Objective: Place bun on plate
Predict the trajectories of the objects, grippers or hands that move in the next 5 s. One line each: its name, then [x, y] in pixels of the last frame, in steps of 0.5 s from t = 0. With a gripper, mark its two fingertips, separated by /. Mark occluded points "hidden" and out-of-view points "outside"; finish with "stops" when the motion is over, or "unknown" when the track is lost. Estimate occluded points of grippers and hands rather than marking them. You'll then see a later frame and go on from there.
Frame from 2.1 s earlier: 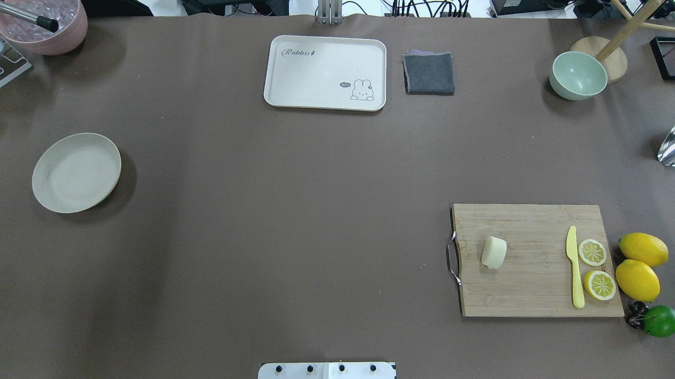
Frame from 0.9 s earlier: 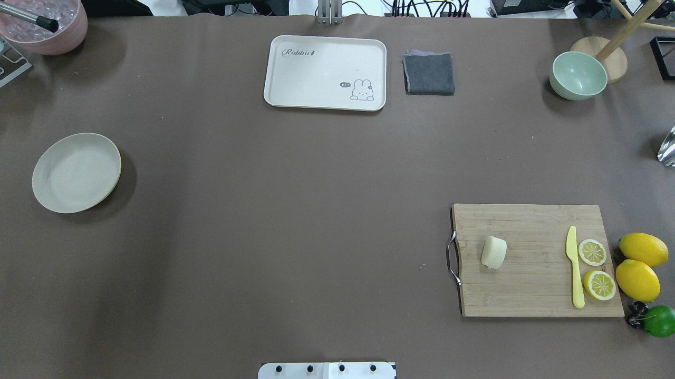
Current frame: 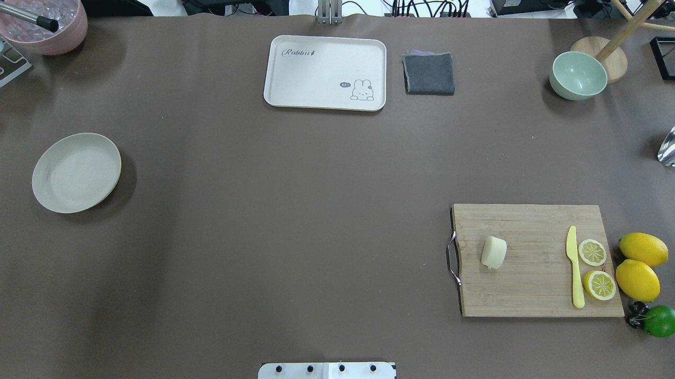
round white plate: [77, 173] [77, 173] [77, 173] [77, 173] [78, 172] [96, 161] [186, 147] [285, 159] [333, 189] [337, 207] [336, 216]
robot's left gripper: outside outside outside/[27, 164] [6, 172]/[38, 173] [24, 176]/[32, 176] [40, 167]/[43, 167] [127, 151]/[129, 150] [251, 173]/[253, 173] [286, 200]/[288, 199] [291, 217]/[293, 216] [292, 223]/[294, 223]
robot's right gripper: outside outside outside outside outside outside [670, 156]/outside [579, 179]/[620, 185] [517, 206]/[558, 216] [486, 224]/[527, 236] [477, 242]/[516, 253]

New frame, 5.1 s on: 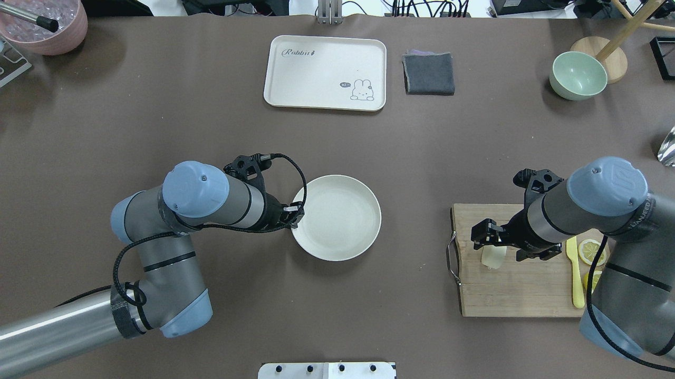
white steamed bun: [494, 252] [494, 252] [494, 252] [482, 243] [431, 224] [370, 211] [330, 211] [333, 216] [337, 221] stops
robot's left gripper: [290, 225]/[292, 225] [288, 228]/[289, 228] [286, 228]/[292, 226] [270, 224]/[306, 213] [235, 210]/[272, 198] [185, 207]/[222, 200] [175, 206]/[212, 199] [177, 205]/[214, 198] [179, 204]/[216, 197] [164, 194]/[201, 186] [58, 179]/[96, 180]
robot's right gripper: [476, 245]/[515, 255] [476, 250]/[510, 259] [481, 252]/[500, 257] [479, 246]/[485, 248] [441, 226]/[448, 227] [352, 211]/[360, 212] [325, 214]/[332, 214] [332, 226]/[340, 225] [332, 229]/[347, 228] [344, 213]/[385, 211] [470, 174]/[512, 168]

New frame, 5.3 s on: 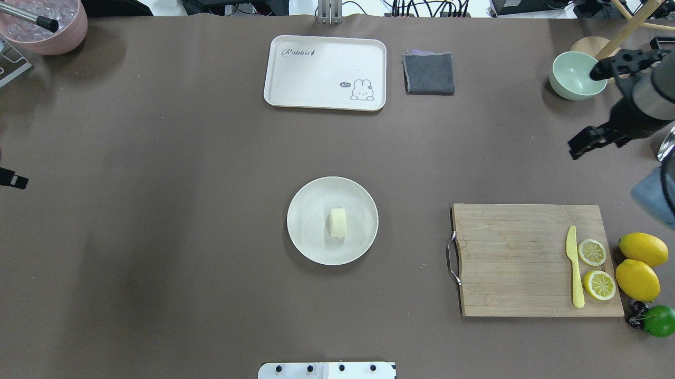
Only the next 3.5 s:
robot's left gripper: outside/[16, 187] outside outside outside outside outside outside outside
robot's right gripper: [574, 156]/[615, 145] outside outside outside outside stops

